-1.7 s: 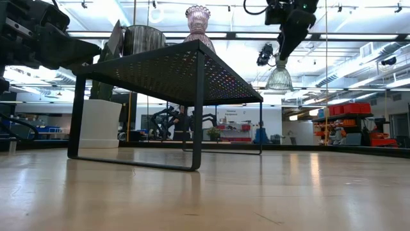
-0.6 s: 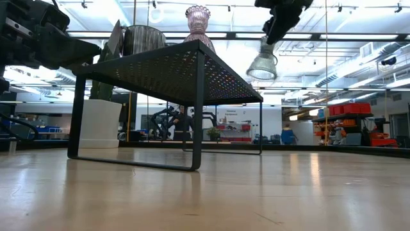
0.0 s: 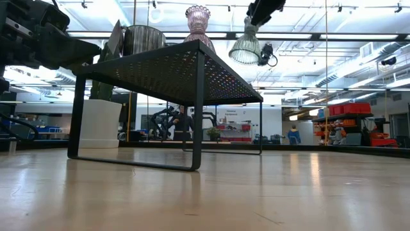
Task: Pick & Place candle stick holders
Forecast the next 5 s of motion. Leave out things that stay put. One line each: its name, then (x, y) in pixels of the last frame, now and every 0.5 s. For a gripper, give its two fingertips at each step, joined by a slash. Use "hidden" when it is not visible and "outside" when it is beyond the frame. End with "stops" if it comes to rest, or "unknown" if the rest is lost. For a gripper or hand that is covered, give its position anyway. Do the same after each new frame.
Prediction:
green ribbed glass candlestick holder: (247, 42) (240, 45) (234, 46) (229, 45) (223, 43) (217, 45) (211, 49) (212, 51) (215, 52) (216, 55) (217, 57)
robot's right gripper: (252, 26)/(247, 33) (244, 25)/(238, 32) (238, 29)/(232, 36) (233, 26)/(226, 32) (229, 24)/(223, 30) (221, 27)/(215, 33) (218, 33)/(212, 38) (218, 35)/(212, 40) (220, 36)/(213, 40) (222, 41)/(213, 45) (223, 46)/(214, 48)

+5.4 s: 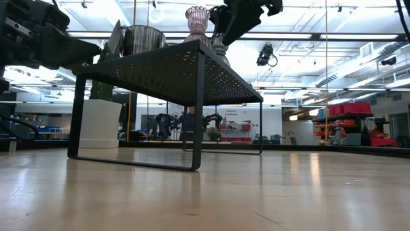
robot's right gripper: (224, 47)/(215, 48) (225, 40)/(215, 42) (226, 45)/(216, 47) (228, 44)/(214, 47) (230, 40)/(214, 46) (249, 31)/(234, 40) (241, 61)/(234, 64) (236, 72)/(235, 72) (232, 70)/(232, 70) (227, 67)/(227, 67) (234, 66)/(234, 66)

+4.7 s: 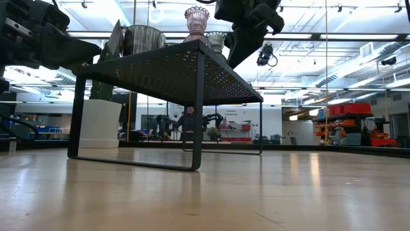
robot's right gripper: (228, 70)/(228, 70) (236, 60)/(236, 60) (262, 72)/(262, 72) (281, 75)/(281, 75) (292, 51)/(291, 51) (316, 34)/(311, 37) (354, 16)/(324, 35) outside/(349, 32) outside/(391, 34) outside outside

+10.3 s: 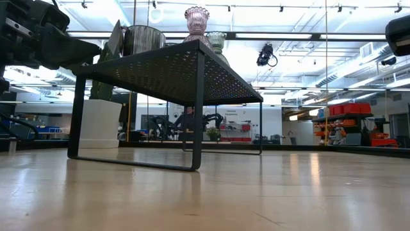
pink ribbed glass candlestick holder: hidden hidden hidden hidden (375, 8) (357, 1) (336, 9) (301, 33) (272, 51) (258, 55) (250, 55)
robot's right gripper: outside outside outside/(401, 16) outside/(368, 8) outside/(350, 1) outside outside (305, 17)/(295, 28) (270, 39)/(264, 46) (254, 42)/(250, 48) (247, 44)/(246, 49)

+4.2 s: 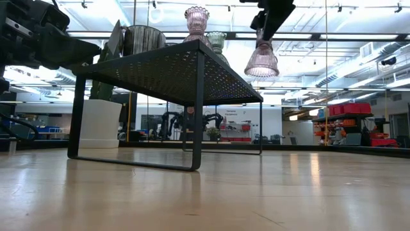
pink ribbed glass candlestick holder: (263, 55) (255, 55) (247, 55) (239, 55) (242, 51) (244, 46) (242, 51) (242, 62) (240, 65) (238, 68) (237, 71)
robot's right gripper: (265, 42)/(259, 48) (247, 41)/(245, 47) (245, 40)/(244, 46) (237, 42)/(236, 48) (239, 42)/(238, 47) (244, 32)/(243, 39) (241, 38)/(240, 44) (240, 49)/(238, 54) (238, 54)/(239, 59) (235, 60)/(236, 65) (232, 60)/(234, 64)

